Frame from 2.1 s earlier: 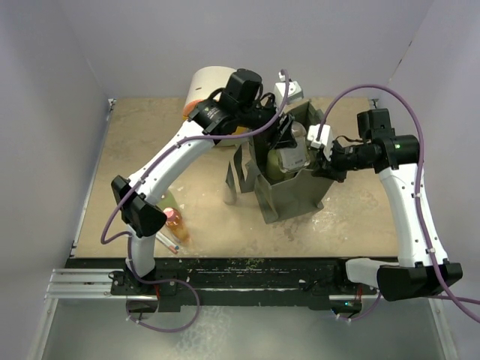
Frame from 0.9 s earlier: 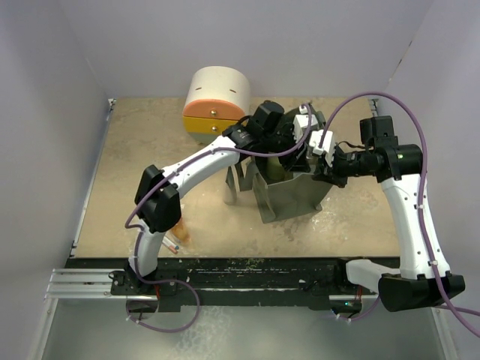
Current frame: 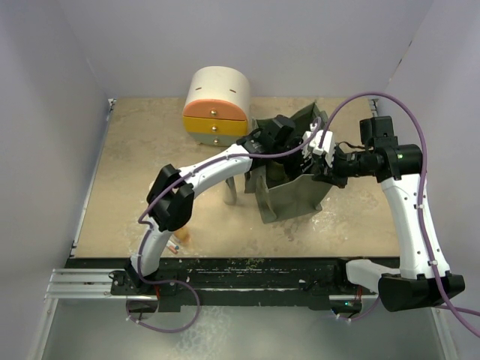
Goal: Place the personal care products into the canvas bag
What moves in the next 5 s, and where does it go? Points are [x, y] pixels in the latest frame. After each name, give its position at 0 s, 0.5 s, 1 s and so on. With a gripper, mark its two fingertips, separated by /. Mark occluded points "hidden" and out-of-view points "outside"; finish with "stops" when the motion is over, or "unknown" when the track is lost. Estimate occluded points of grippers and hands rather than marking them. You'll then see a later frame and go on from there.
robot's left gripper: [310, 169]/[313, 181] [309, 176]/[312, 188] [309, 177]/[312, 190] [310, 175]/[314, 193] [311, 169]/[315, 189] [307, 152]/[309, 174] [272, 120]/[276, 145] [226, 110]/[239, 139] [155, 146]/[178, 165] [148, 174]/[170, 190] [143, 181]/[165, 197]
robot's right gripper: [312, 178]/[312, 177] [313, 179]/[313, 178] [313, 179]/[313, 179] [313, 179]/[313, 179] [313, 180]/[313, 179] [312, 179]/[312, 178] [311, 180]/[312, 178] [311, 182]/[313, 174] [311, 182]/[316, 165] stops

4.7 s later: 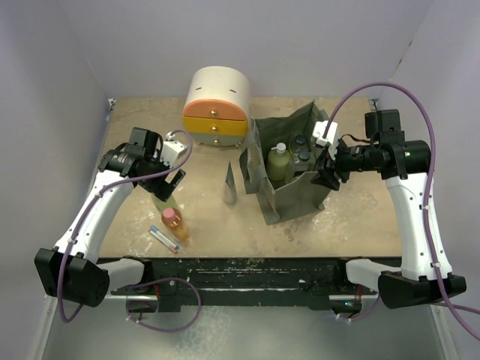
pale green pump bottle: [165, 200] [165, 200] [164, 200] [162, 200] [162, 199] [163, 189] [168, 165] [197, 147] [233, 131] [252, 127] [271, 136]
robot's left gripper: [148, 179]/[169, 195] [141, 185]/[162, 201] [150, 187]/[169, 201] [152, 187]/[166, 197] [154, 187]/[165, 196] [153, 175]/[164, 184] [159, 141]/[171, 151] [190, 119]/[202, 130] [229, 96]/[240, 110] [252, 90]/[264, 104] [281, 94]/[292, 106]
robot's right gripper: [311, 180]/[316, 162] [309, 182]/[313, 163] [308, 183]/[312, 164] [307, 184]/[311, 165] [307, 184]/[311, 165] [306, 184]/[311, 164] [306, 183]/[310, 164] [305, 183]/[309, 164] [304, 183]/[308, 164] [304, 183]/[308, 165] [304, 185]/[307, 169]

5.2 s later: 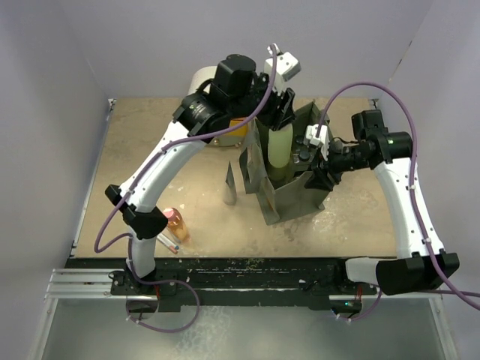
pale green pump bottle: [281, 141] [280, 161] [276, 165] [275, 168] [275, 170] [275, 173] stops
robot's left gripper: [287, 106]/[298, 117] [286, 131]/[295, 141] [281, 135]/[290, 146] [278, 142]/[287, 153] [280, 145]/[288, 156] [278, 154]/[285, 165] [276, 159]/[283, 171] [277, 160]/[283, 171] [276, 155]/[284, 170] [277, 144]/[288, 164] [260, 109]/[275, 134]

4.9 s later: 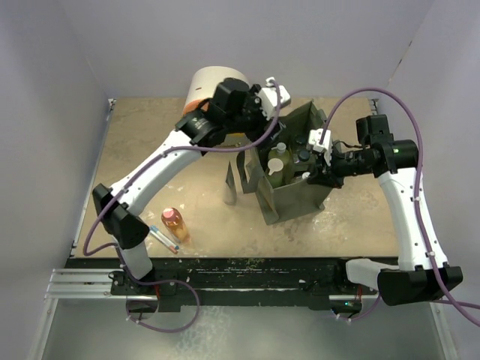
orange bottle with pink cap: [175, 224] [175, 224] [175, 224] [175, 224] [175, 224] [184, 203] [189, 186] [196, 146] [235, 131] [255, 123] [283, 136]
robot's left gripper: [265, 114]/[279, 138] [214, 99]/[234, 126] [167, 184]/[181, 210] [167, 208]/[174, 222] [171, 212]/[175, 219] [180, 188]/[184, 196] [184, 176]/[189, 182] [186, 123]/[192, 131] [236, 106]/[242, 116] [250, 83]/[257, 92] [293, 101]/[299, 109]

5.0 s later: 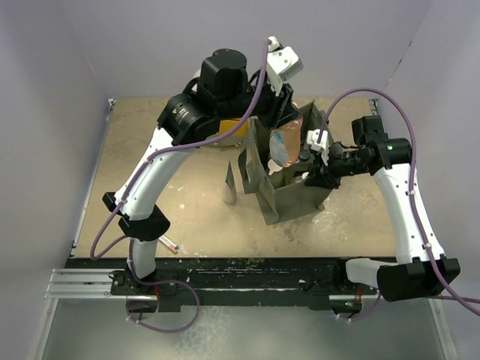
orange bottle with pink cap: [286, 138] [292, 154] [295, 161] [296, 163] [298, 167] [296, 173] [294, 178] [293, 182] hidden hidden hidden
robot's left gripper: [295, 103]/[301, 111] [304, 120]/[309, 127] [308, 130]/[313, 137] [313, 131]/[317, 137] [314, 138]/[318, 144] [307, 152]/[311, 158] [304, 161]/[307, 167] [305, 166]/[306, 173] [301, 177]/[302, 184] [299, 181]/[299, 187] [300, 175]/[301, 191]

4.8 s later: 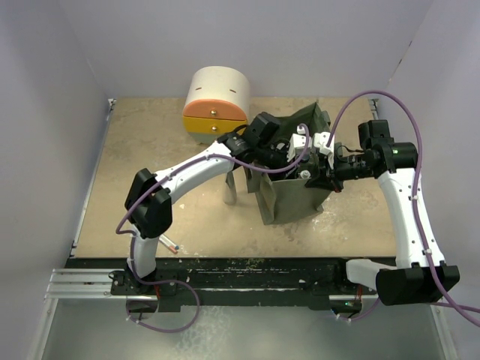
grey squeeze tube: [230, 185] [230, 185] [230, 185] [230, 185] [230, 185] [229, 186] [226, 186] [221, 183] [217, 180] [208, 149] [224, 110]
robot's left gripper: [299, 178]/[300, 190] [300, 166]/[301, 187] [284, 128]/[289, 155] [222, 122]/[238, 150] [214, 165]/[229, 187] [224, 167]/[237, 183] [223, 171]/[229, 179] [225, 178]/[226, 178] [218, 175]/[218, 175] [208, 147]/[209, 147] [211, 97]/[212, 98]
robot's right gripper: [305, 184]/[305, 184] [305, 186]/[305, 182] [305, 188]/[306, 181] [305, 185]/[307, 174] stops

